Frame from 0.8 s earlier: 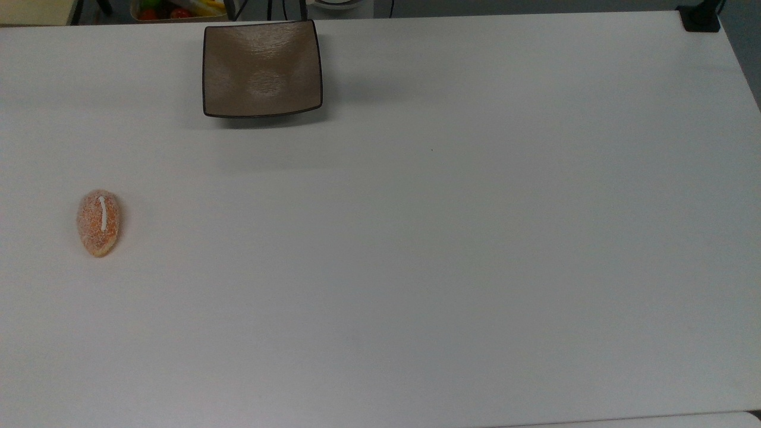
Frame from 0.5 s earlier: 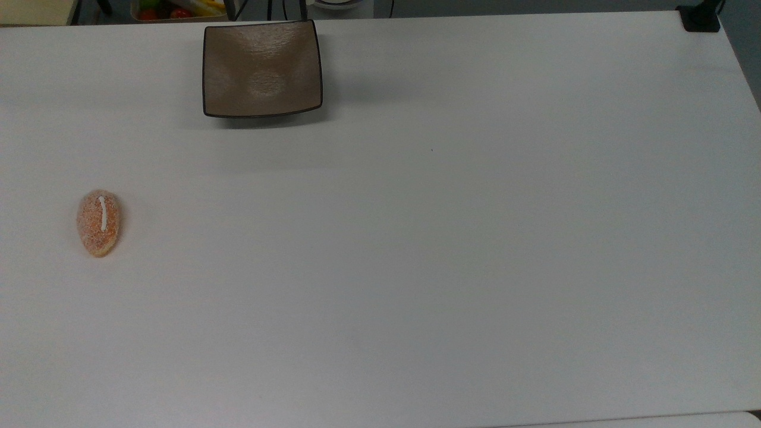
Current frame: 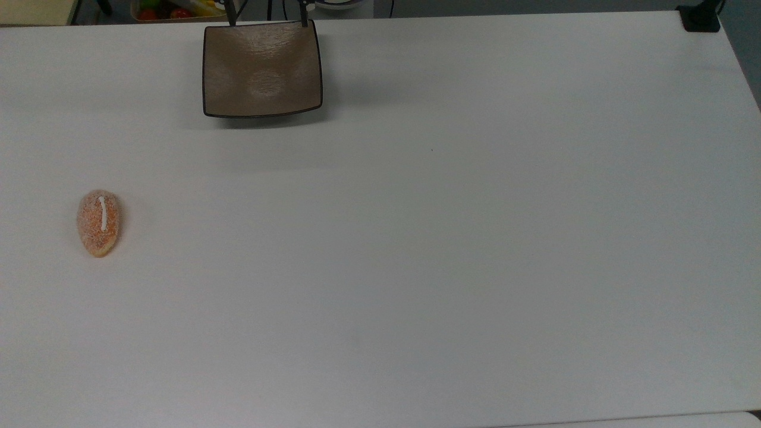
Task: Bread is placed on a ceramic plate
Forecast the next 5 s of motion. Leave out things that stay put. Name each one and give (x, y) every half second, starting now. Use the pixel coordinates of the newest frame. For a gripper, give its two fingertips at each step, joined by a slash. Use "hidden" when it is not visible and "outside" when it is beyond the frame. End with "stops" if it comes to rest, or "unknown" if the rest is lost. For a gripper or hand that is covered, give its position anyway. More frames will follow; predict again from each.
oval seeded bread roll: (99, 224) (99, 224) (99, 224) (99, 224) (99, 224) (99, 224) (99, 224) (101, 222) (100, 221) (86, 202) (99, 151)
gripper: (236, 20)/(302, 21) (231, 28)/(297, 29) (187, 62)/(257, 64) (144, 93)/(214, 95) (97, 147)/(164, 152) (76, 188)/(139, 194) (74, 218)/(135, 224) (75, 224)/(133, 229) (88, 230)/(114, 231) (63, 224)/(89, 227) (88, 153)/(115, 156)

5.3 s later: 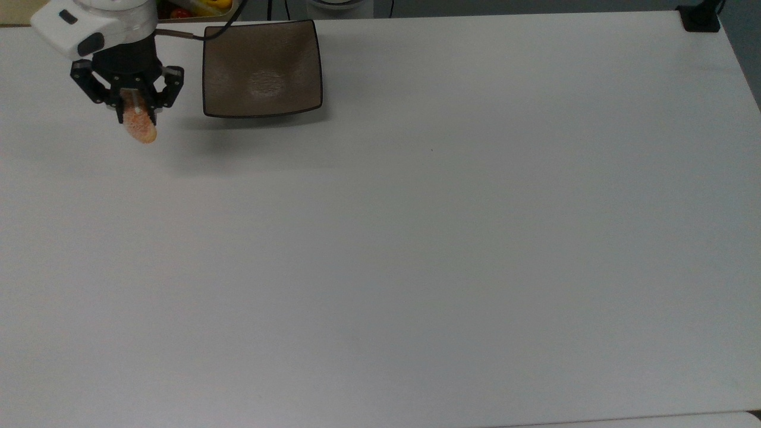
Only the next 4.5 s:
oval seeded bread roll: (137, 113) (211, 87) (230, 72) (246, 72) (256, 76) (262, 75) stops
gripper: (123, 120)/(151, 121) (205, 93)/(228, 92) (220, 77)/(243, 75) (226, 78)/(264, 75) (224, 80)/(273, 74) (225, 74)/(278, 70) (216, 36)/(276, 33) (225, 27)/(290, 28) (233, 28)/(299, 30) (237, 23)/(301, 27)

